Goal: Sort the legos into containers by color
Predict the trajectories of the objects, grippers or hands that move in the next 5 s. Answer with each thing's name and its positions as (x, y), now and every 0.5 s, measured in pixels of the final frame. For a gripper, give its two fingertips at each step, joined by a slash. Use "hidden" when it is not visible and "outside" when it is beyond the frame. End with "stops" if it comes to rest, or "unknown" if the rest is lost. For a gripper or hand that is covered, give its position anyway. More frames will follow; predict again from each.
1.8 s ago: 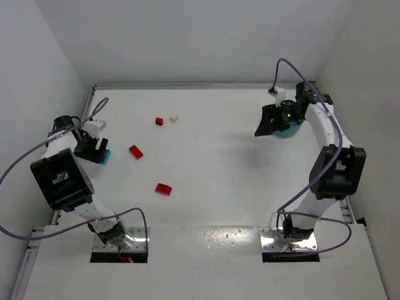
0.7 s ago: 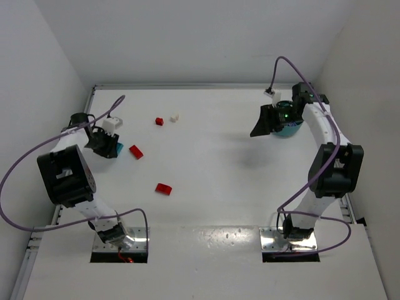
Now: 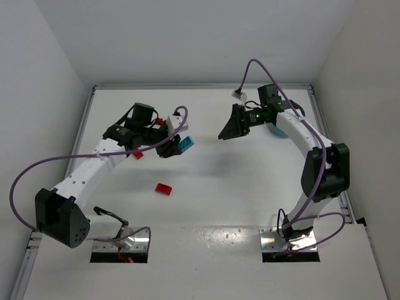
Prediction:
light blue lego brick: (185, 144) (197, 146) (200, 149) (203, 147) (236, 131) (320, 94) (313, 101) (305, 101) (300, 104) (297, 105) (294, 104)
robot's left gripper: (179, 145)/(182, 152) (191, 147)/(194, 154) (194, 149)/(197, 157) (194, 149)/(196, 156) (186, 135)/(195, 156) (173, 131)/(185, 147) stops
robot's right gripper: (219, 137)/(223, 138) (209, 141)/(213, 142) (202, 144)/(205, 144) (204, 145)/(204, 145) (239, 124)/(241, 124) (323, 90)/(327, 89) (317, 97)/(320, 96) (305, 99)/(308, 99) (299, 102)/(302, 102) (296, 103)/(299, 102) (293, 104)/(297, 103)

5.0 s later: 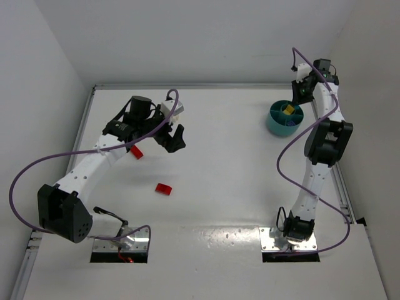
small white lego piece: (174, 118) (174, 118) (174, 118) (174, 118) (174, 118) (174, 118) hidden hidden hidden (197, 120) (212, 126)
robot's left gripper: (172, 130)/(185, 145) (173, 130)/(185, 145) (173, 130)/(186, 145) (173, 130)/(186, 145) (172, 130)/(185, 144) (168, 122)/(184, 133) (167, 114)/(179, 121) (168, 113)/(177, 120) (174, 118)/(178, 120) (199, 120)/(201, 123) (209, 129)/(209, 132)
robot's right gripper: (293, 104)/(297, 103) (291, 103)/(294, 102) (288, 102)/(291, 100) (286, 101)/(289, 99) (286, 105)/(292, 102) (290, 81)/(300, 76) (278, 91)/(287, 88) (277, 92)/(286, 89) (270, 93)/(277, 90) (236, 113)/(239, 112) (223, 118)/(222, 115)

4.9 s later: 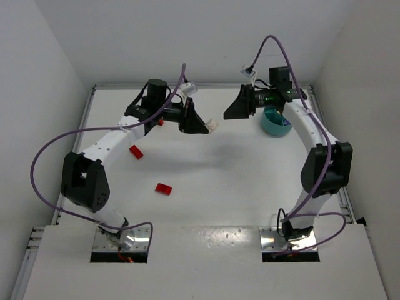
small white lego piece: (212, 126) (213, 127) (215, 127) (225, 114) hidden hidden (273, 103) (272, 107) (271, 110) hidden hidden
robot's left gripper: (208, 128)/(209, 131) (210, 130)/(210, 132) (213, 131)/(213, 134) (202, 130)/(206, 137) (188, 120)/(195, 127) (186, 122)/(194, 128) (185, 121)/(193, 128) (184, 121)/(195, 130) (164, 113)/(180, 119) (135, 152)/(142, 168) (157, 180)/(151, 199)
robot's right gripper: (224, 117)/(224, 114) (217, 129)/(216, 125) (213, 132)/(213, 130) (228, 115)/(229, 112) (260, 94)/(264, 91) (267, 100)/(271, 97) (270, 102)/(273, 99) (270, 106)/(276, 101) (265, 99)/(274, 93) (245, 122)/(255, 114) (246, 134)/(255, 127)

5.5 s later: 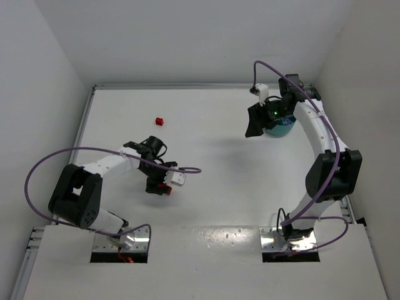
red lego brick: (164, 189) (164, 190) (183, 169) (197, 155) (198, 154) (198, 153) (199, 153) (205, 150) (243, 128) (262, 116) (270, 117)
robot's left gripper: (167, 179)/(162, 195) (164, 188)/(162, 195) (190, 159)/(189, 165) (198, 155)/(197, 158) (199, 153)/(198, 157) (199, 153)/(198, 157) (199, 153)/(198, 156) (194, 146)/(195, 156) (160, 125)/(175, 133) (155, 126)/(172, 134) (155, 125)/(172, 132)
robot's right gripper: (246, 135)/(255, 128) (242, 143)/(250, 137) (232, 140)/(235, 134) (214, 146)/(215, 138) (205, 154)/(206, 147) (200, 151)/(201, 144) (199, 150)/(199, 147) (205, 148)/(206, 145) (245, 125)/(250, 122) (265, 113)/(271, 114) (272, 114)/(276, 118)

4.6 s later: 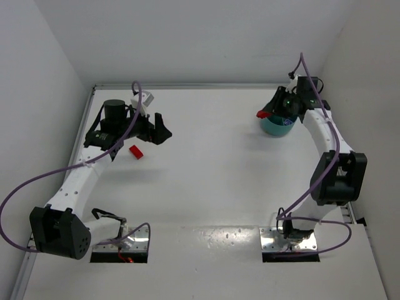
red lego brick: (264, 114) (272, 118) (274, 115) (276, 115) (275, 115) (274, 116) (274, 121) stops
robot's left gripper: (155, 126)/(172, 133) (155, 125)/(172, 131) (156, 127)/(173, 133) (158, 127)/(174, 133) (157, 128)/(173, 133) (158, 128)/(174, 134) (157, 128)/(173, 134) (126, 141)/(146, 146) (123, 152)/(145, 150) (126, 156)/(144, 152) (136, 157)/(142, 156)
robot's right gripper: (265, 110)/(270, 112) (274, 115)/(277, 119) (279, 111)/(281, 115) (280, 110)/(282, 115) (280, 111)/(282, 116) (278, 111)/(280, 117) (284, 100)/(288, 109) (280, 98)/(286, 104) (276, 105)/(282, 112) (274, 107)/(279, 113) (273, 108)/(278, 114)

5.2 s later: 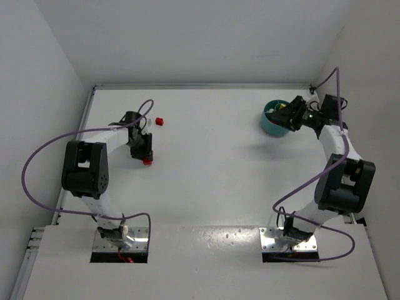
red lego brick: (148, 158) (196, 144) (212, 146) (213, 146) (211, 145) (230, 137) (254, 128) (271, 118) (276, 113) (278, 110) (274, 111)
robot's left gripper: (146, 159)/(153, 159) (192, 145)/(196, 150) (208, 144)/(211, 152) (207, 145)/(211, 152) (205, 143)/(211, 155) (172, 133)/(188, 142) (165, 136)/(181, 141) (166, 137)/(180, 140) (167, 138)/(181, 143) stops
robot's right gripper: (269, 115)/(273, 121) (243, 137)/(246, 143) (222, 135)/(224, 140) (213, 142)/(216, 146) (211, 143)/(212, 145) (232, 137)/(233, 138) (261, 122)/(261, 125) (277, 117)/(276, 121) (283, 94)/(284, 95) (281, 112)/(283, 110) (273, 113)/(276, 112)

